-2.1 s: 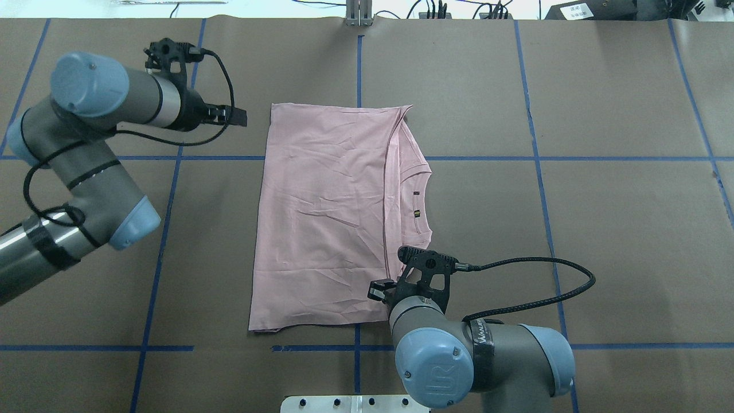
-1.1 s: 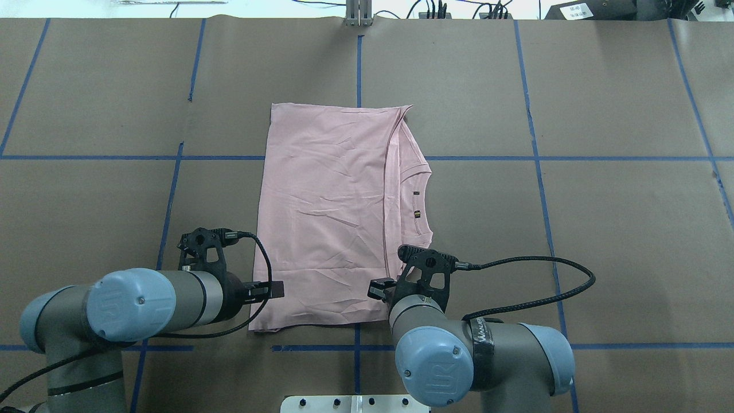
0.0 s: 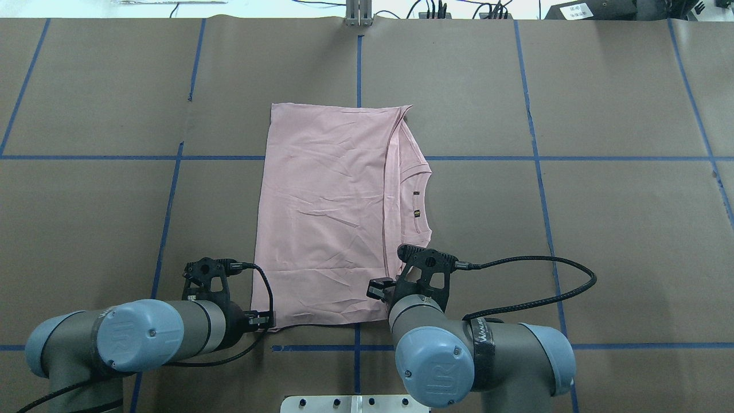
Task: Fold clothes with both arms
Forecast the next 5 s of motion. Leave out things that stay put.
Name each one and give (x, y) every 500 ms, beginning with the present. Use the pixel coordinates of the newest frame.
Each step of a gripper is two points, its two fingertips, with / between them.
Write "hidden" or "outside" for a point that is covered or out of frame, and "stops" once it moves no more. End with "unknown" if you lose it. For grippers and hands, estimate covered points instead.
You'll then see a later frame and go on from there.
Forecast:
pink shirt: (336, 215) (336, 215) (336, 215) (337, 215) (338, 220) (345, 246) (351, 258) (350, 240) (348, 231) stops
robot's left gripper: (248, 319)/(271, 317) (251, 325)/(272, 324) (253, 327)/(270, 327) (259, 327)/(266, 327) (266, 328)/(267, 328) (260, 343)/(261, 343) (263, 326)/(264, 326) (264, 268)/(265, 268) (269, 215)/(270, 215) (237, 149)/(256, 152) (220, 136)/(261, 145)
robot's right gripper: (398, 280)/(400, 281) (399, 280)/(400, 280) (399, 279)/(400, 279) (400, 279)/(402, 280) (403, 281)/(405, 281) (426, 286)/(427, 287) (435, 293)/(436, 293) (424, 248)/(426, 248) (409, 197)/(410, 197) (389, 139)/(417, 142) (381, 129)/(422, 131)

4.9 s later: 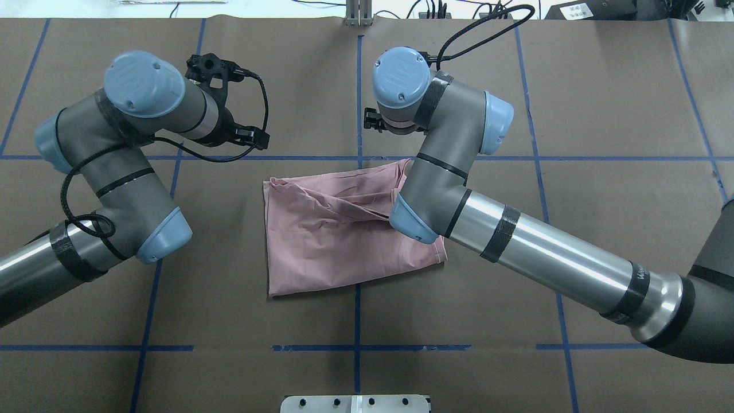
robot's left gripper: (220, 136)/(261, 145) (217, 131)/(259, 140) (135, 92)/(179, 111) outside/(26, 59) outside outside outside outside outside outside outside
robot's right gripper: (382, 129)/(423, 131) (393, 126)/(436, 128) (517, 95)/(565, 87) (698, 93)/outside outside outside outside outside outside stops

